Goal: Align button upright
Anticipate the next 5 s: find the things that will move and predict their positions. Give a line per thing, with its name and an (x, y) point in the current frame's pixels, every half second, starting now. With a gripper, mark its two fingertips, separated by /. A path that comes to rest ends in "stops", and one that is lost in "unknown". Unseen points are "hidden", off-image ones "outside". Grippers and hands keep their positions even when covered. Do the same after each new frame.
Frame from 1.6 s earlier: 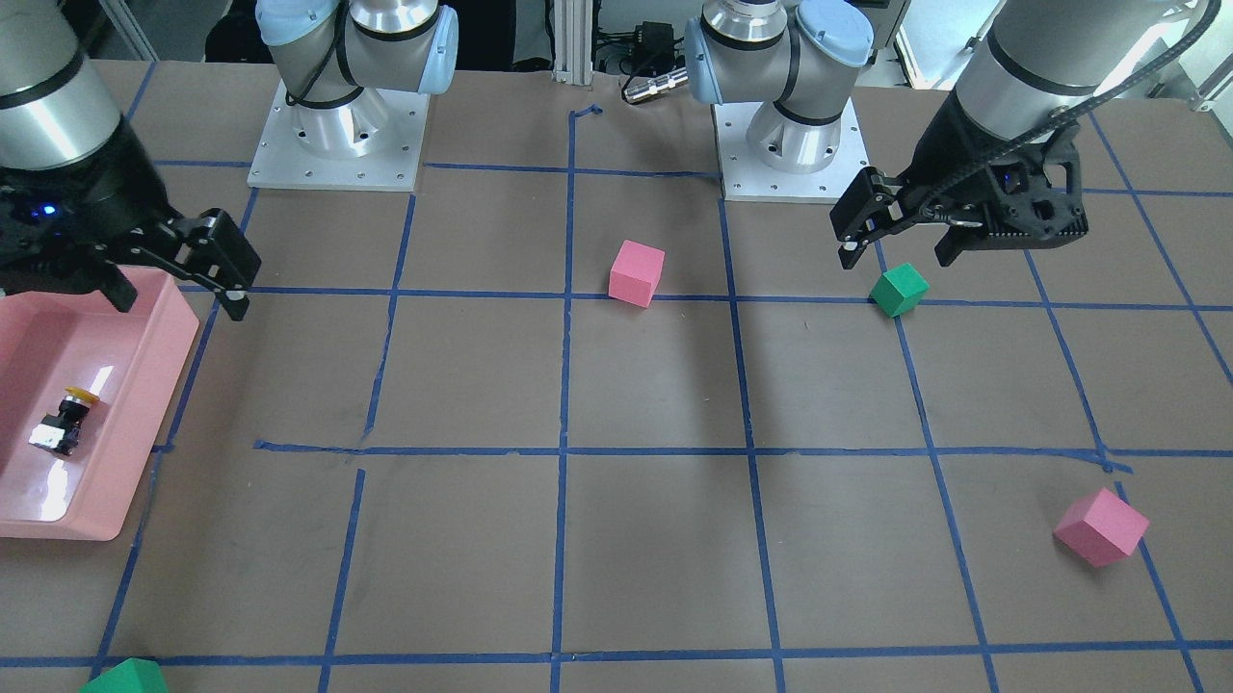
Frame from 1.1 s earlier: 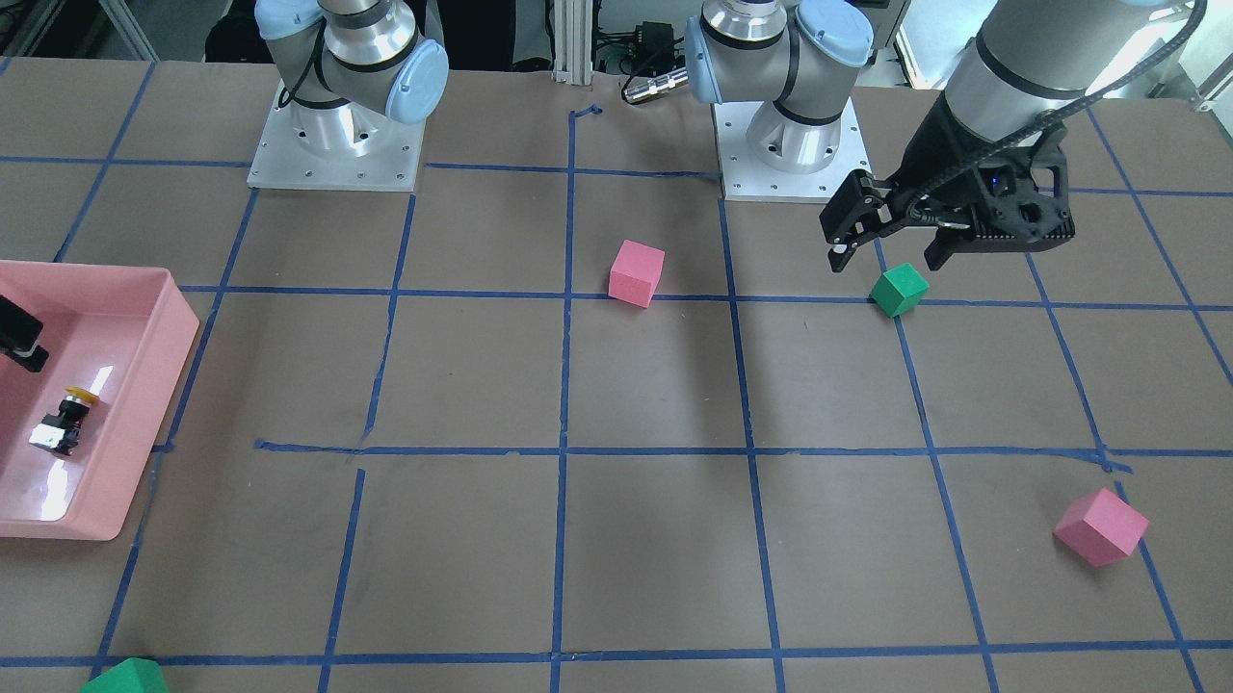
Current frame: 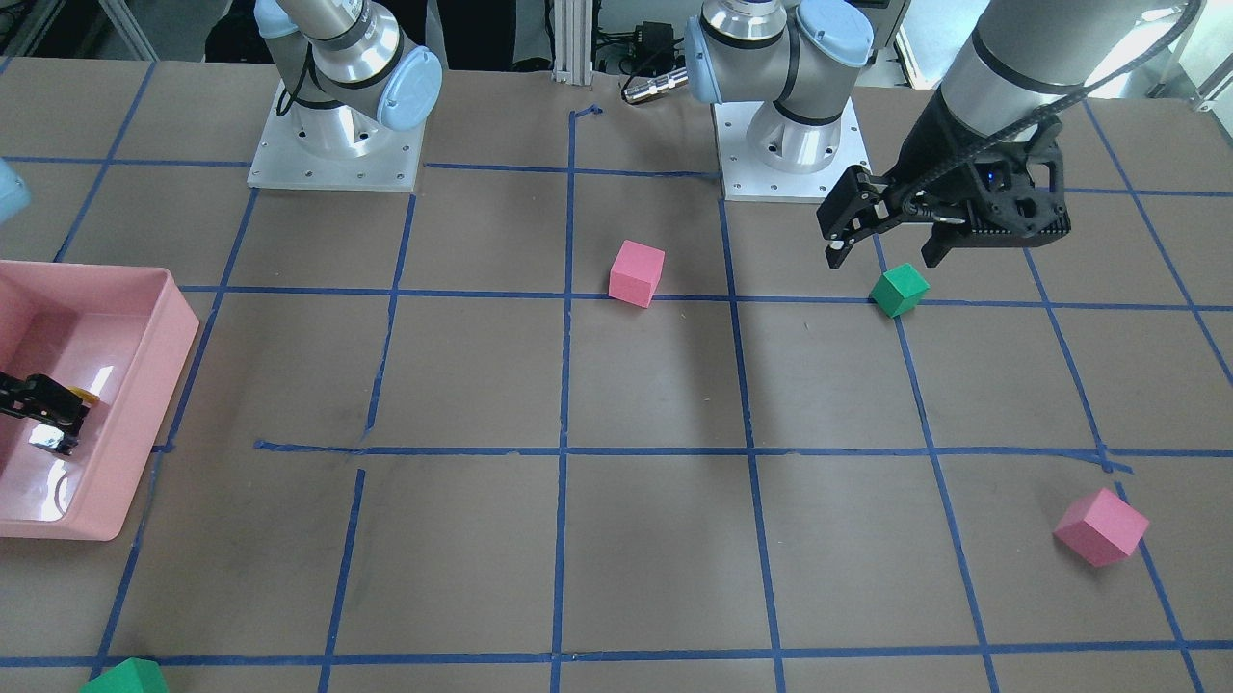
yellow-capped black push button: (64, 422) (64, 422) (64, 422) (64, 422) (65, 420) (67, 417) (69, 414) (60, 403) (54, 395) stops
robot's right gripper: (76, 430)/outside (89, 433)/(14, 430) (93, 432)/(18, 429) (97, 428)/(23, 425) (92, 433)/(17, 429) (93, 433)/(21, 429) (91, 433)/(38, 430) (91, 426)/(60, 425) (70, 425)/(37, 424) (21, 405)/outside (167, 414)/(127, 411)

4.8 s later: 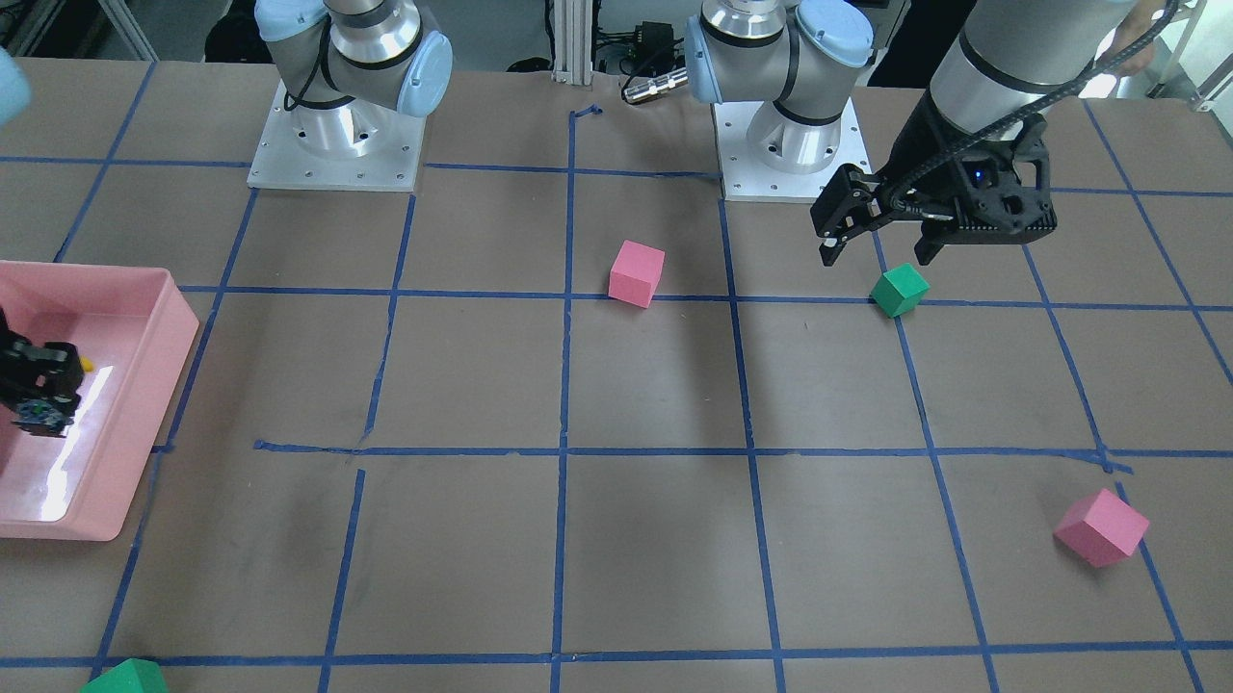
yellow-capped black push button: (54, 395) hidden hidden hidden hidden (574, 450) stops
robot's left gripper: (914, 258)/(828, 260) (915, 256)/(828, 258) (915, 256)/(828, 258) (915, 256)/(828, 258) (915, 256)/(828, 258) (915, 256)/(828, 258) (912, 257)/(826, 258) (875, 269)/(792, 270) (744, 314)/(665, 313) (686, 334)/(609, 331) (657, 349)/(581, 341)
robot's right gripper: (67, 407)/(26, 405) (381, 417)/(344, 413) (551, 432)/(518, 432) (584, 451)/(553, 455) (591, 452)/(561, 457) (602, 446)/(550, 454) (583, 410)/(506, 423) (416, 332)/(324, 340) (361, 250)/(261, 254) stops

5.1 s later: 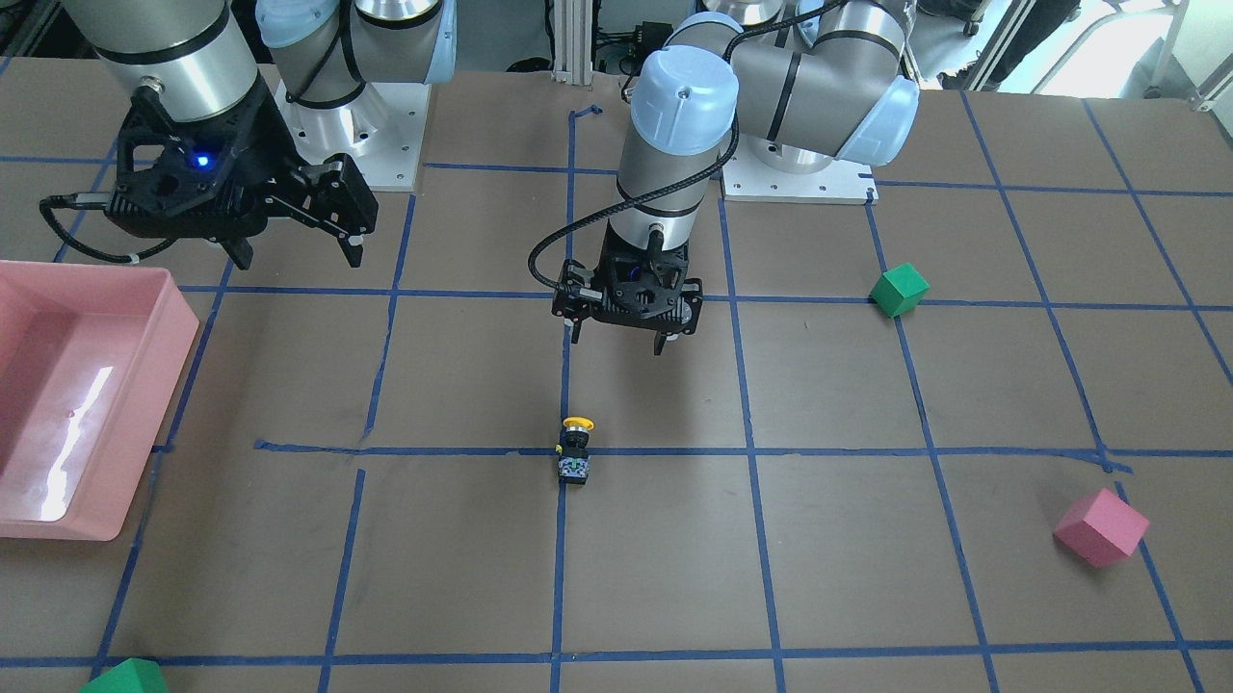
yellow-capped black push button: (574, 450) (574, 450) (574, 450) (574, 450) (574, 450) (574, 450) (574, 450) (574, 450) (587, 447) (602, 442) (618, 438)
robot's left gripper: (653, 351)/(578, 341) (638, 360)/(567, 346) (634, 375)/(565, 363) (628, 397)/(560, 386) (623, 417)/(556, 407) (615, 432)/(552, 422) (605, 435)/(556, 427) (599, 443)/(555, 434) (596, 444)/(557, 437) (589, 439)/(565, 434) (634, 424)/(608, 416)

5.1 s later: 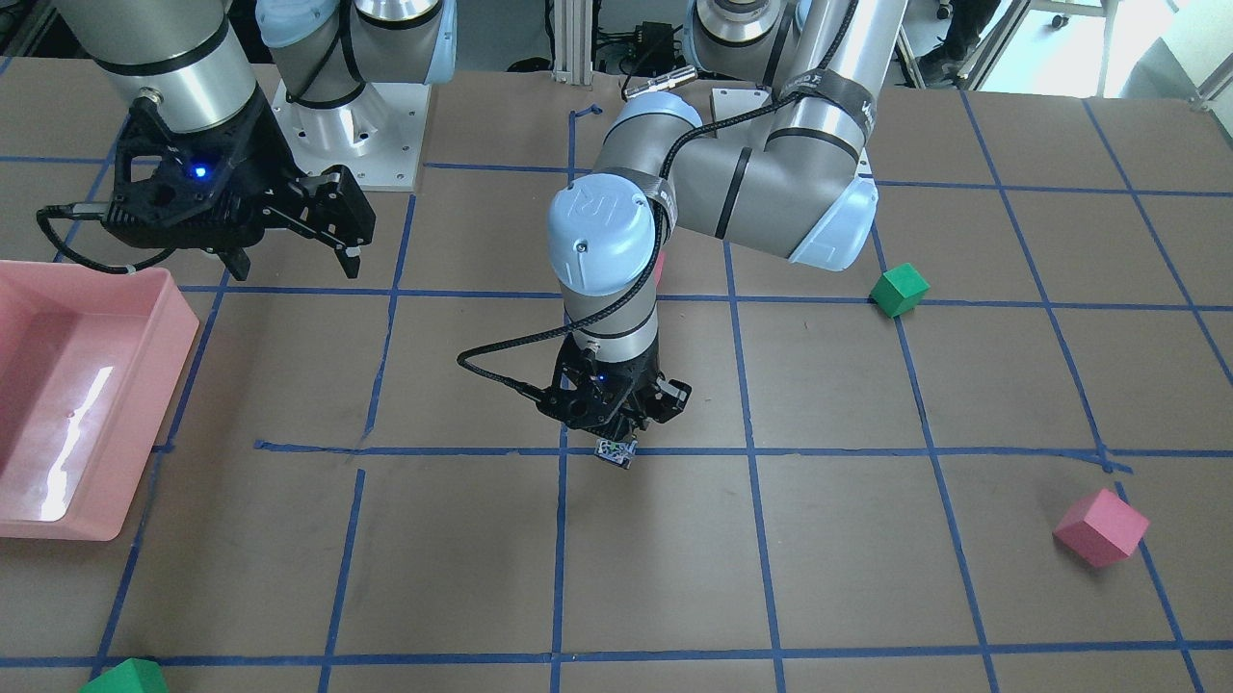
yellow-capped black push button: (620, 437) (655, 412) (690, 388) (713, 376) (698, 400) (684, 425) (672, 436) (665, 434) (657, 432) (650, 429) (644, 427)
robot's left gripper: (647, 424)/(622, 415) (692, 430)/(673, 414) (712, 381)/(694, 362) (746, 377)/(731, 356) (749, 415)/(737, 392) (705, 436)/(696, 414) (690, 448)/(687, 424) (674, 445)/(674, 421) (669, 447)/(669, 423) (665, 446)/(666, 423) (659, 444)/(660, 420)

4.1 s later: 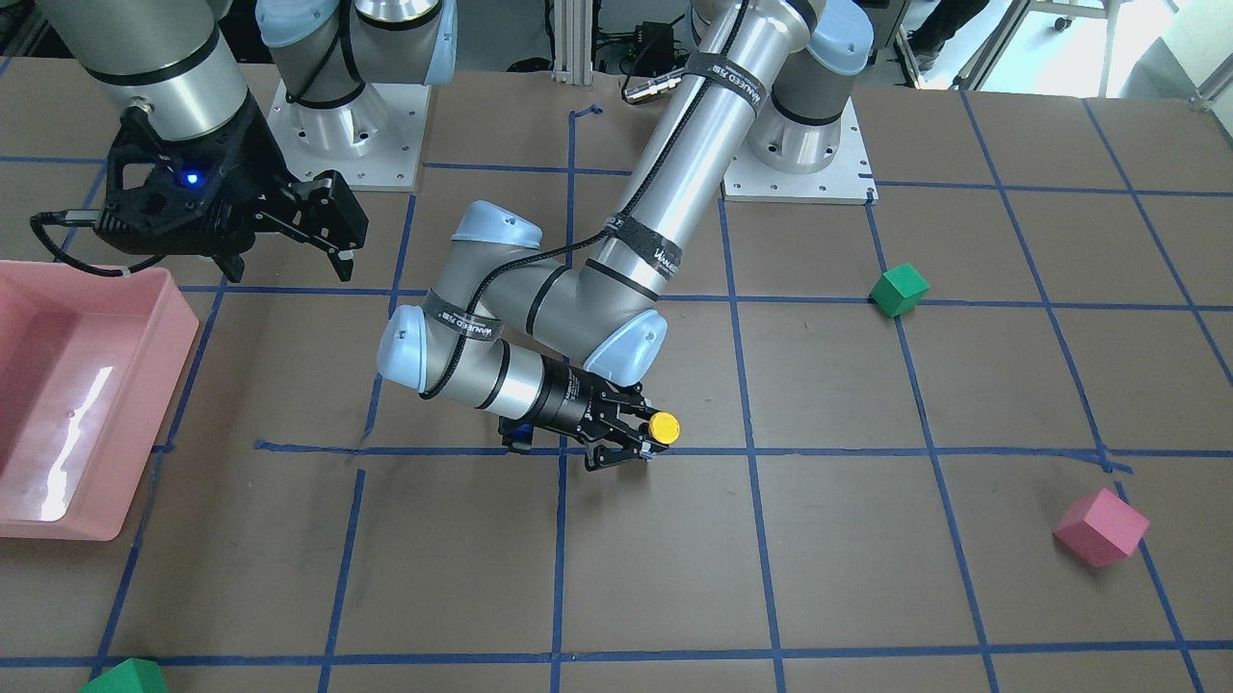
robot's left gripper: (668, 447)/(669, 423) (663, 445)/(664, 422) (656, 443)/(657, 418) (644, 442)/(646, 403) (646, 423)/(647, 382) (691, 400)/(686, 359) (780, 370)/(759, 333) (848, 343)/(785, 323) (893, 328)/(794, 331) (954, 289)/(859, 302) (996, 242)/(898, 248)

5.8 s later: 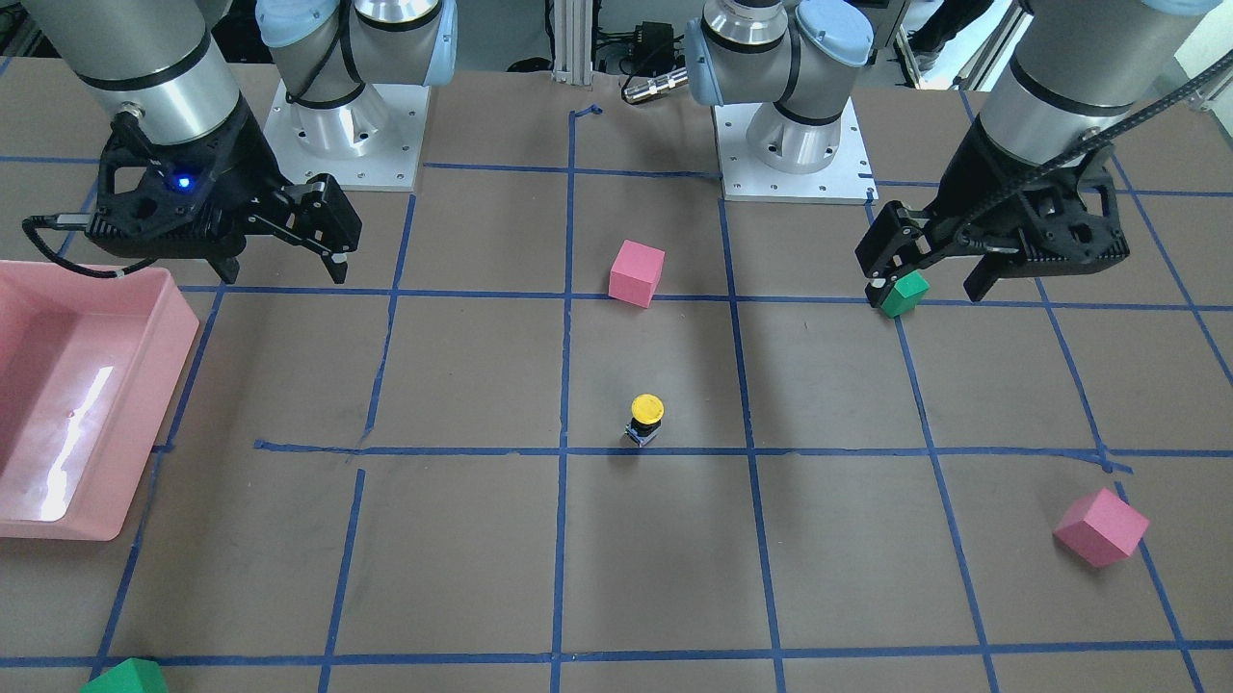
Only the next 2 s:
robot's left gripper: (966, 293)/(876, 300) (962, 270)/(872, 276) (967, 265)/(876, 271) (954, 259)/(865, 265) (952, 257)/(863, 263)

